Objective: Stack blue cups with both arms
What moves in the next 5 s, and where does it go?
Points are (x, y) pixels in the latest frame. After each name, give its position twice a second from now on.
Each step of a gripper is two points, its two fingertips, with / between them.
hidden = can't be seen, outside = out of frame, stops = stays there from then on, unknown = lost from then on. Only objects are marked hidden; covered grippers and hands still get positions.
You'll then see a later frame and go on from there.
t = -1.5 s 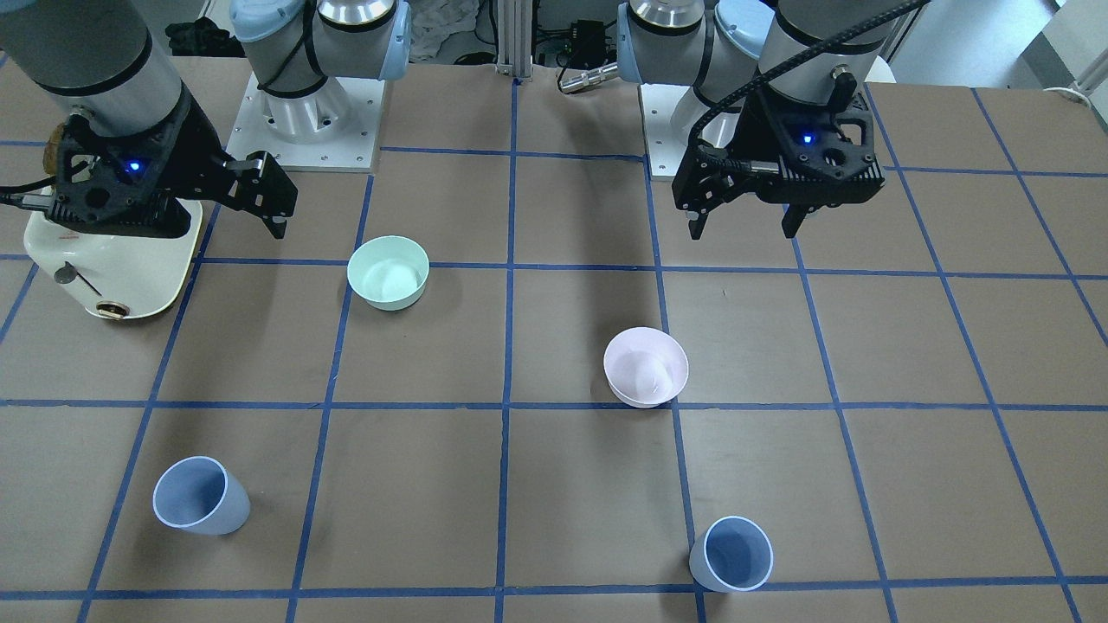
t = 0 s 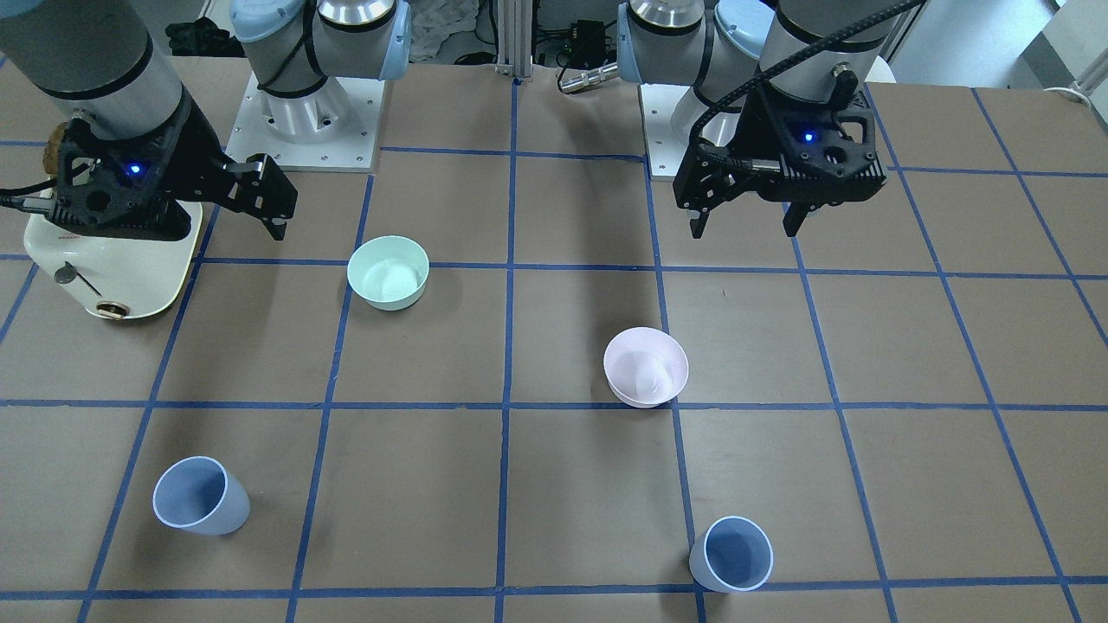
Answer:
blue cup: (731, 556) (731, 556) (731, 556) (731, 556) (731, 556) (731, 556) (731, 556) (730, 555) (669, 529) (607, 503) (546, 478)
robot's left gripper: (782, 233)/(697, 235) (781, 233)/(697, 235) (780, 232)/(696, 234) (779, 233)/(695, 235) (778, 348)/(693, 349) (771, 519)/(686, 515) (754, 549)/(676, 542) (736, 563)/(680, 557) (707, 562)/(701, 561) (672, 538)/(669, 538) (522, 483)/(518, 484)
robot's right gripper: (280, 234)/(192, 229) (280, 235)/(192, 230) (280, 235)/(192, 230) (281, 236)/(194, 231) (278, 246)/(190, 240) (275, 265)/(187, 260) (277, 278)/(191, 272) (271, 336)/(187, 332) (220, 433)/(130, 438) (175, 499)/(86, 511) (186, 505)/(105, 517)

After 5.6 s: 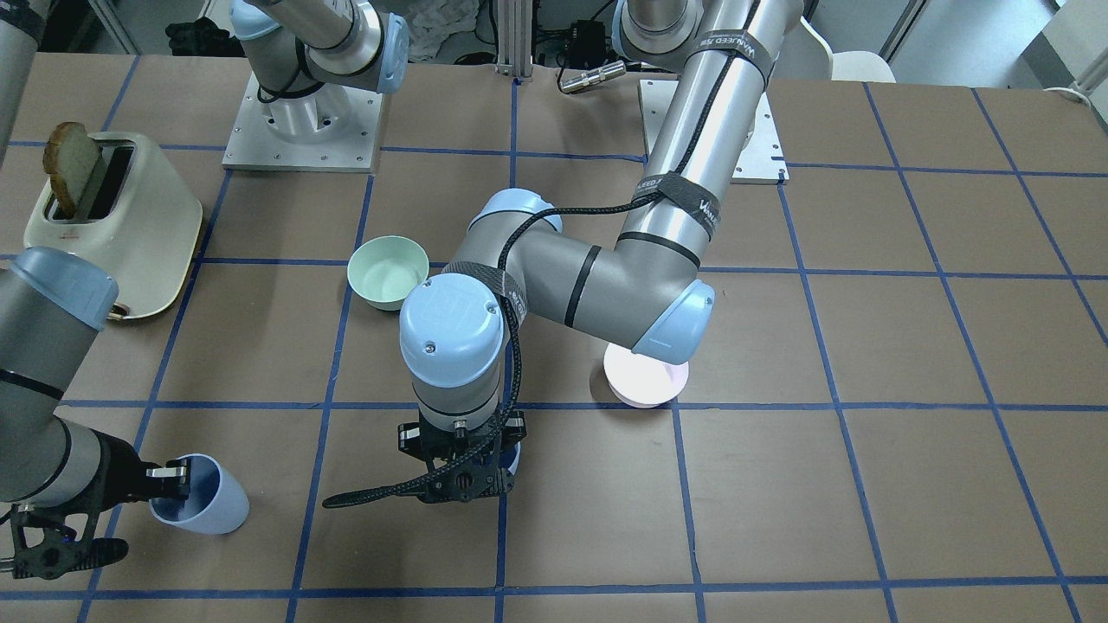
blue cup: (199, 495) (196, 469) (267, 432) (335, 411) (391, 409) (447, 408) (480, 410) (482, 416) (485, 423) (486, 432) (486, 441)
robot's left gripper: (474, 458)/(458, 460) (526, 427)/(450, 437) (628, 303)/(538, 309) (682, 237)/(596, 243) (753, 239)/(665, 241) (770, 200)/(687, 203) (776, 201)/(694, 205) (779, 205)/(696, 208) stops
robot's right gripper: (186, 491)/(157, 495) (174, 472)/(170, 473) (205, 443)/(201, 443) (356, 392)/(352, 392) (430, 384)/(426, 384) (446, 409)/(442, 409) (454, 408)/(450, 408) (455, 413)/(451, 413) (454, 421)/(450, 420) (454, 427)/(449, 427) (471, 427)/(405, 423)

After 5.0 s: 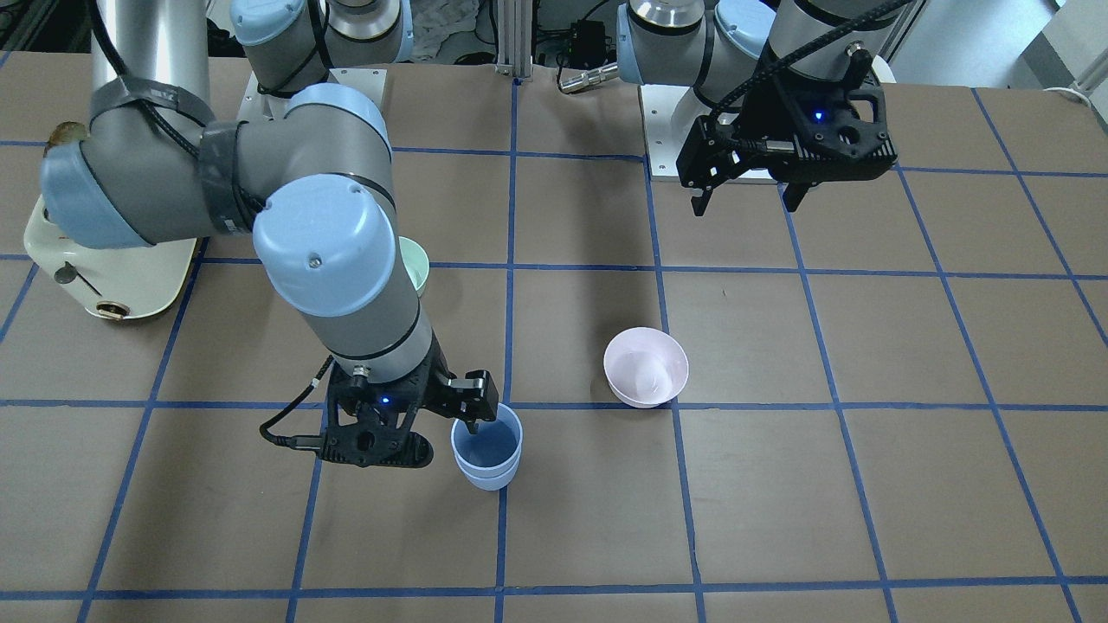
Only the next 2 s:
robot's right gripper: (469, 425)/(399, 422) (396, 360)/(309, 361) (335, 261)/(246, 266) (319, 232)/(231, 235) (318, 230)/(230, 233)

